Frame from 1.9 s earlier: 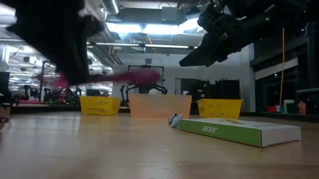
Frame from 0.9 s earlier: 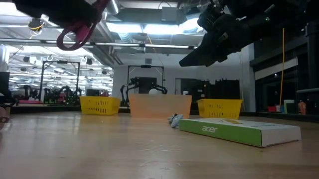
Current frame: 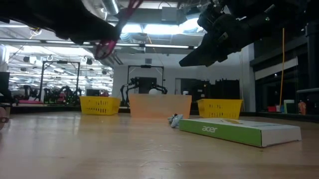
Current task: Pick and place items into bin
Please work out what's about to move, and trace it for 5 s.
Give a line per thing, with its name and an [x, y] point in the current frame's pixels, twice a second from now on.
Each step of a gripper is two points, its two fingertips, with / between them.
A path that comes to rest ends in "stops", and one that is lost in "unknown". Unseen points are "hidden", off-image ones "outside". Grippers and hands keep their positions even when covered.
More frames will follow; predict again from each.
red bundled cable: [118, 28] [121, 44] [118, 46] [113, 57] [108, 68] [102, 78] [101, 86] [101, 94] [100, 102] [100, 106] [100, 106]
robot's left gripper: [118, 33]/[118, 32] [122, 47]/[123, 46] [118, 50]/[119, 49] [112, 63]/[113, 63] [105, 72]/[106, 72] [100, 80]/[101, 80] [99, 90]/[100, 90] [97, 97]/[98, 97] [99, 95]/[103, 96] [106, 75]/[109, 75] [133, 42]/[134, 41]

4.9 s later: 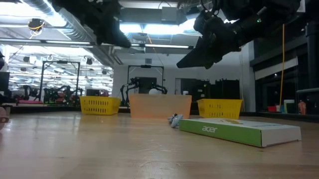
green and white Acer box: [238, 131] [238, 131] [231, 130] [213, 126] [195, 123] stops
grey bundled cable: [177, 121] [177, 121] [175, 120] [169, 119] [163, 118] stops
robot's left gripper: [129, 47]/[130, 46] [136, 28]/[136, 28] [145, 23]/[144, 23] [146, 25]/[146, 25] [145, 31]/[145, 31] [143, 54]/[143, 54] [162, 87]/[162, 87] [159, 106]/[159, 106] [153, 118]/[153, 118] [152, 119]/[152, 119] [157, 127]/[157, 127]
robot's right gripper: [178, 65]/[178, 65] [185, 72]/[185, 72] [212, 84]/[212, 84] [226, 123]/[226, 123] [192, 116]/[192, 116] [177, 101]/[177, 101] [200, 103]/[200, 103] [205, 118]/[205, 118] [202, 118]/[202, 118] [197, 120]/[197, 120] [198, 121]/[198, 121]

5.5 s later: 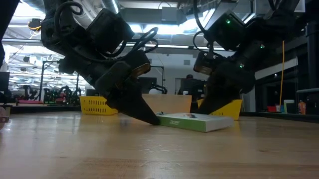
green and white Acer box: [195, 122] [179, 125] [173, 127] [175, 126] [171, 122] [166, 118] [163, 120] [161, 122] [164, 121] [167, 118] [166, 115]
robot's left gripper: [155, 129]/[155, 129] [155, 130]/[155, 130] [159, 126]/[159, 126] [159, 126]/[159, 125] [159, 124]/[159, 124] [155, 122]/[154, 122] [152, 91]/[152, 91] [136, 115]/[136, 115] [145, 117]/[145, 117] [151, 110]/[151, 110] [152, 104]/[152, 104]
robot's right gripper: [194, 117]/[194, 117] [183, 87]/[183, 87] [186, 86]/[186, 86] [204, 90]/[204, 90] [210, 128]/[210, 128] [182, 133]/[182, 133] [173, 129]/[173, 129] [168, 122]/[168, 122] [173, 129]/[173, 129] [171, 128]/[171, 128] [167, 126]/[167, 126]

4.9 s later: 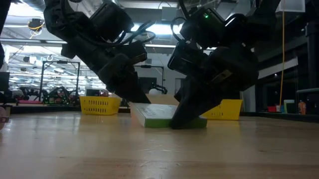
green and white Acer box: [167, 115] [162, 113] [158, 111] [159, 113] [160, 113] [160, 113] [160, 113] [160, 113] [161, 113] [162, 112] [163, 112]
robot's left gripper: [152, 106]/[152, 106] [154, 102]/[154, 102] [159, 82]/[159, 82] [142, 79]/[142, 79] [123, 89]/[123, 89] [119, 89]/[123, 80] [116, 102]/[121, 93] [126, 110]/[132, 101] [128, 108]/[134, 99] [135, 111]/[140, 102] [140, 110]/[144, 104]
robot's right gripper: [168, 127]/[168, 127] [164, 125]/[164, 125] stops

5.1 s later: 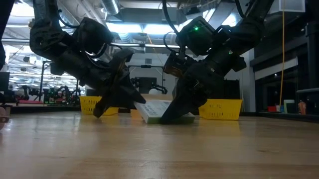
green and white Acer box: [163, 111] [164, 106] [160, 85] [151, 71] [144, 64] [147, 65] [158, 67] [160, 81] [161, 92] [167, 100] hidden
robot's left gripper: [141, 109]/[143, 104] [144, 100]/[145, 97] [141, 78]/[142, 75] [132, 60]/[133, 59] [125, 53]/[126, 53] [131, 52]/[131, 54] [147, 58]/[148, 60] [153, 75]/[153, 78] [154, 79]/[153, 82] [155, 78]/[155, 84] [155, 53]/[155, 59]
robot's right gripper: [162, 124]/[162, 124] [165, 123]/[165, 123] [167, 95]/[167, 95] [166, 68]/[166, 68] [173, 64]/[173, 64] [178, 60]/[178, 60] [177, 62]/[177, 62] [176, 66]/[176, 66] stops

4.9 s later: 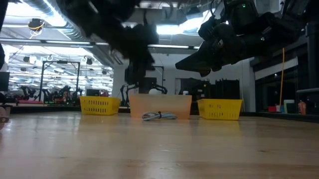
robot's left gripper: [154, 63]/[154, 70] [145, 18]/[146, 21] [126, 21]/[125, 21] [94, 12]/[94, 12] [49, 18]/[49, 18] [11, 8]/[11, 8] outside outside outside outside outside
robot's right gripper: [176, 67]/[176, 67] [176, 67]/[176, 67] [176, 67]/[176, 67] [176, 66]/[176, 66] [172, 57]/[172, 57] [173, 59]/[173, 59] [173, 60]/[173, 60] [175, 65]/[175, 65] stops

